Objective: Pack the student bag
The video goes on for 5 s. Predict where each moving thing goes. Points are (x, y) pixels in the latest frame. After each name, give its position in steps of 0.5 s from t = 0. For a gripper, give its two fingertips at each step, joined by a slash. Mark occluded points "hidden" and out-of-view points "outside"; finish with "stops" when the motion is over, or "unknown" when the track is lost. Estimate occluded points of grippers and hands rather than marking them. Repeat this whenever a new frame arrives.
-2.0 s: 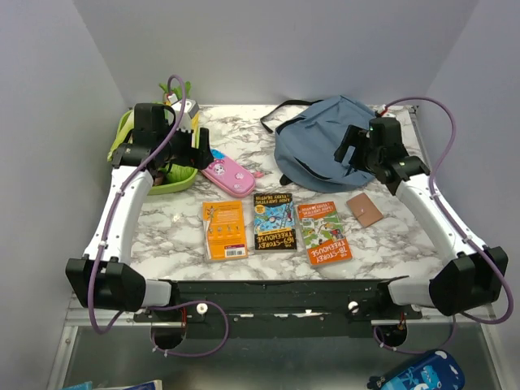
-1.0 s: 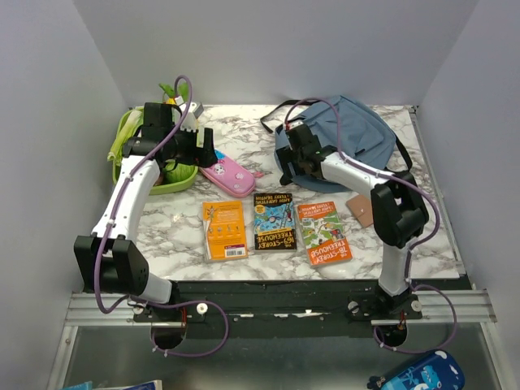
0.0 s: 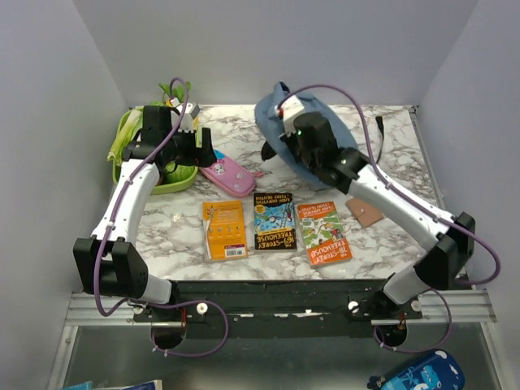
blue backpack: (305, 136) (285, 189) (280, 202) (279, 205) (279, 204) (277, 204) (274, 206) (272, 213) stops
robot's left gripper: (191, 155)/(215, 159) (189, 154)/(213, 159) (219, 159)/(240, 169) (269, 162)/(285, 178) (263, 178)/(276, 196) (266, 179)/(271, 188) (265, 189)/(265, 189) (255, 190)/(264, 204) (287, 174)/(301, 190) (299, 192)/(313, 206) (300, 198)/(311, 209)
robot's right gripper: (294, 141)/(294, 141) (272, 245)/(275, 237) (292, 216)/(318, 205) (306, 220)/(330, 221) (301, 221)/(318, 223) (309, 223)/(316, 224) (326, 219)/(331, 220) (316, 208)/(334, 210) (325, 206)/(340, 209) (333, 211)/(348, 214) (333, 213)/(346, 216)

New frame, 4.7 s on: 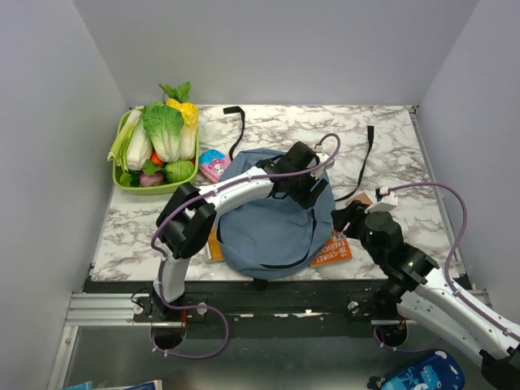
robot's left gripper: (300, 192)/(313, 205) (302, 198)/(307, 203) (301, 201)/(302, 202) (302, 196)/(303, 197) (293, 194)/(305, 204) (295, 200)/(302, 205) (300, 202)/(300, 202) (301, 200)/(301, 200) (301, 200)/(301, 200) (296, 197)/(296, 197) (289, 195)/(301, 201)
robot's right gripper: (333, 212)/(347, 215) (333, 215)/(344, 217) (326, 218)/(340, 220) (308, 214)/(321, 214) (307, 213)/(321, 212) (314, 218)/(327, 217) (314, 221)/(327, 220) (304, 221)/(317, 219) (306, 219)/(319, 217) (298, 221)/(311, 219) (293, 218)/(306, 215)

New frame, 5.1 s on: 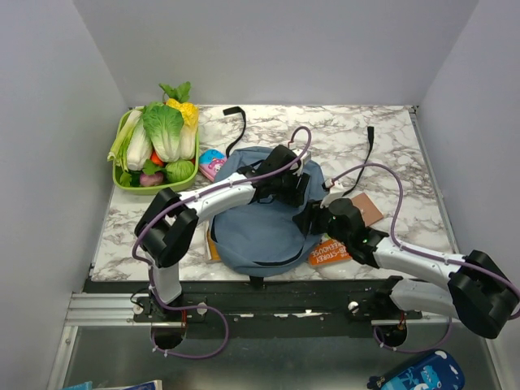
robot's left gripper: (288, 195)/(302, 202) (292, 199)/(299, 201) (296, 199)/(296, 199) (297, 197)/(297, 197) (295, 196)/(295, 196) (294, 196)/(294, 196) (294, 196)/(294, 196) (294, 196)/(294, 196) (287, 193)/(287, 193) (256, 181)/(256, 181) (237, 178)/(241, 179)
robot's right gripper: (294, 217)/(306, 215) (303, 226)/(314, 223) (302, 226)/(314, 223) (298, 220)/(311, 216) (291, 216)/(304, 213) (289, 212)/(293, 210) (283, 213)/(294, 211) (290, 213)/(290, 213) (299, 216)/(299, 216) (301, 217)/(301, 217) (294, 216)/(306, 213)

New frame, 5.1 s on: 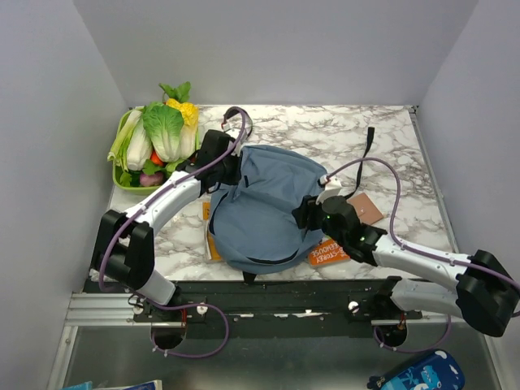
robot's left gripper: (237, 175)/(240, 177) (236, 171)/(246, 174) (271, 176)/(280, 182) (266, 187)/(274, 196) (263, 189)/(269, 200) (260, 187)/(266, 200) (265, 186)/(265, 186) stops
robot's right gripper: (293, 211)/(305, 208) (267, 200)/(280, 195) (266, 213)/(274, 209) (271, 226)/(277, 223) (276, 230)/(282, 227) (277, 231)/(283, 228) (284, 229)/(294, 225) (348, 202)/(370, 214) (375, 208)/(396, 224) (366, 209)/(383, 224) (366, 205)/(380, 216)

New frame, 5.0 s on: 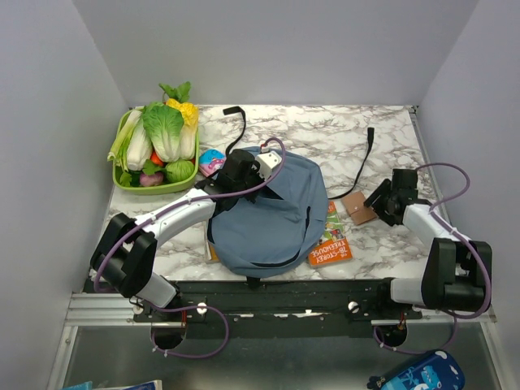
brown wallet: (358, 208) (353, 207) (353, 202) (331, 184) (283, 205) (274, 209) (279, 209) (276, 211) (271, 214) (268, 214) (266, 213)
robot's left gripper: (262, 187)/(262, 187) (262, 187)/(262, 187) (263, 186)/(263, 186) (265, 185)/(265, 185) (265, 184)/(265, 184) (265, 188)/(265, 188) (263, 201)/(263, 201) (265, 202)/(265, 202) (260, 201)/(260, 201) (255, 194)/(255, 194) (255, 194)/(255, 194)
robot's right gripper: (366, 205)/(380, 216) (364, 210)/(371, 215) (367, 208)/(367, 208) (348, 191)/(348, 191) (295, 209)/(295, 209) (292, 209)/(292, 209) (299, 206)/(299, 206) (285, 207)/(285, 207) (275, 205)/(288, 218) (271, 218)/(288, 228) (273, 222)/(275, 224)

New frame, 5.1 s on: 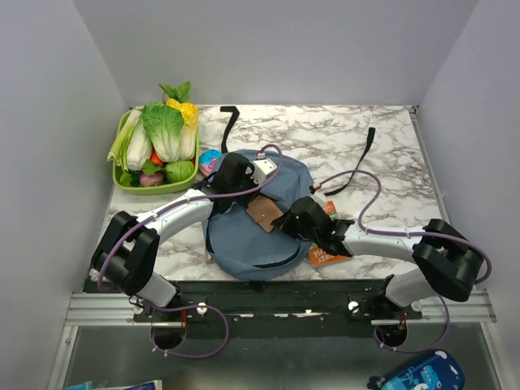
blue backpack: (260, 214) (264, 215) (275, 225) stops
brown wallet: (266, 213) (275, 205) (283, 203) hidden hidden hidden hidden hidden hidden hidden hidden
robot's left gripper: (255, 194)/(255, 194) (262, 193)/(262, 193) (276, 209)/(276, 209) (269, 209)/(269, 209) (268, 205)/(268, 205) (264, 195)/(273, 215) (225, 173)/(239, 193) (214, 197)/(225, 217) (214, 199)/(224, 219) (217, 204)/(225, 224) (240, 210)/(244, 233)
robot's right gripper: (274, 222)/(274, 222) (287, 216)/(287, 216) (287, 207)/(287, 207) (275, 200)/(282, 207) (269, 198)/(272, 199) (285, 203)/(295, 205) (263, 192)/(278, 186) (238, 220)/(251, 207) (238, 218)/(248, 208) (245, 208)/(245, 208) (252, 206)/(252, 206)

